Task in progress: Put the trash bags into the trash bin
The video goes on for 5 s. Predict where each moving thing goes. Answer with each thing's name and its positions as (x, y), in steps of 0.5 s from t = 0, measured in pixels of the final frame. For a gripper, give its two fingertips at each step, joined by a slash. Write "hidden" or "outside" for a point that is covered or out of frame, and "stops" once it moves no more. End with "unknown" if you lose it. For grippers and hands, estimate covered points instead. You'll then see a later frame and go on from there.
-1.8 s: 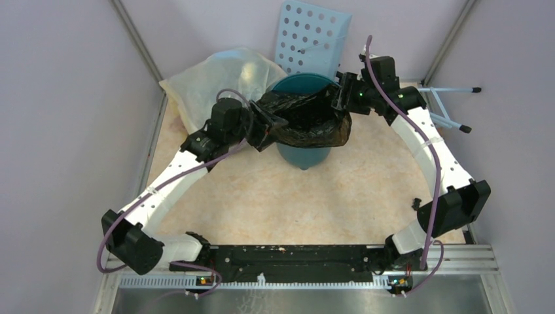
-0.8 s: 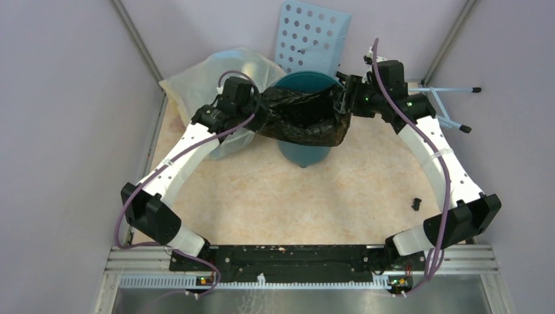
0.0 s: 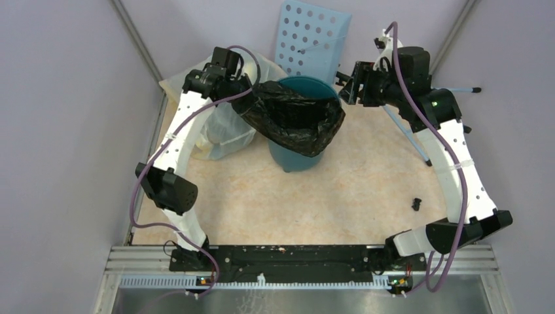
black trash bag: (292, 117) (298, 140) (300, 148) (301, 149) (303, 146) (305, 142) (307, 144) (306, 143) stops
teal trash bin: (300, 122) (307, 146) (308, 155) (308, 155) (308, 156) (308, 156) (307, 155) (305, 153) stops
robot's left gripper: (265, 111)/(265, 111) (273, 130)/(273, 130) (270, 131)/(270, 131) (273, 134)/(273, 134) (271, 134)/(271, 134) (272, 135)/(272, 135) (270, 134)/(270, 134) (265, 137)/(265, 137) stops
robot's right gripper: (340, 93)/(357, 93) (306, 107)/(318, 101) (298, 135)/(308, 129) (306, 130)/(306, 130) (338, 109)/(339, 109) (344, 106)/(344, 106) (355, 120)/(356, 120) (358, 117)/(370, 117) (339, 134)/(347, 136) (329, 137)/(337, 140) (332, 136)/(337, 138)

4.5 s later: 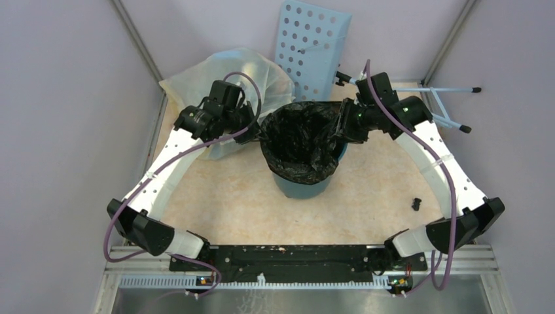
robot's left gripper: (266, 138)/(266, 138) (265, 138)/(265, 138) (262, 139)/(262, 139) (261, 140)/(261, 140) (263, 140)/(269, 136) (237, 133)/(256, 123) (243, 148)/(254, 138) (251, 150)/(261, 140) (251, 155)/(263, 147) (255, 165)/(266, 157) (257, 169)/(268, 162)
robot's right gripper: (329, 136)/(338, 139) (332, 137)/(336, 138) (354, 128)/(355, 128) (351, 163)/(352, 163) (346, 155)/(354, 158) (362, 113)/(377, 115) (313, 135)/(315, 134) (301, 148)/(301, 148) (300, 167)/(300, 167) (303, 184)/(304, 184) (306, 194)/(306, 194)

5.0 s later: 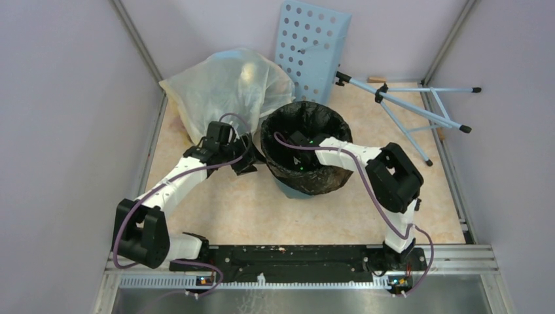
black trash bag: (305, 147) (306, 147) (307, 147) (308, 144) (310, 138) (310, 138) (310, 138) (319, 125) (330, 121) (335, 123) (335, 122)
teal trash bin: (305, 150) (305, 150) (305, 150) (306, 146) (308, 141) (308, 141) (308, 141) (317, 129) (327, 127) (331, 131) (331, 130)
robot's left gripper: (257, 169)/(268, 162) (257, 166)/(267, 159) (252, 165)/(263, 157) (247, 173)/(258, 165) (247, 189)/(257, 180) (259, 192)/(272, 183) (266, 193)/(282, 183) (278, 184)/(294, 175) (285, 156)/(301, 148) (248, 172)/(267, 165) (223, 165)/(246, 164)
robot's right gripper: (305, 195)/(306, 195) (303, 193)/(304, 192) (305, 172)/(305, 172) (315, 155)/(316, 155) (314, 148)/(317, 147) (332, 127)/(348, 125) (357, 165)/(380, 166) (346, 190)/(367, 192) (338, 191)/(358, 194) (346, 182)/(369, 188) (376, 163)/(401, 173)

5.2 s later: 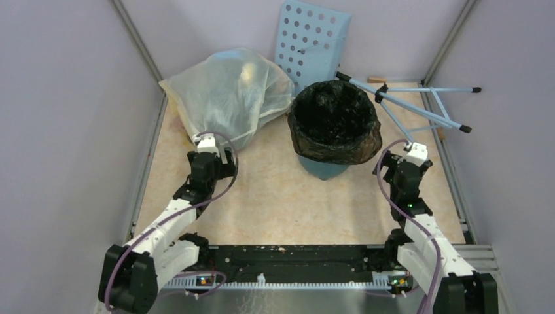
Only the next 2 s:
robot's left gripper: (209, 163)/(232, 161) (205, 164)/(227, 163) (208, 151)/(230, 153) (206, 152)/(228, 154) unknown
robot's right gripper: (382, 160)/(407, 168) (374, 155)/(399, 158) (373, 149)/(398, 152) (373, 148)/(399, 151) unknown

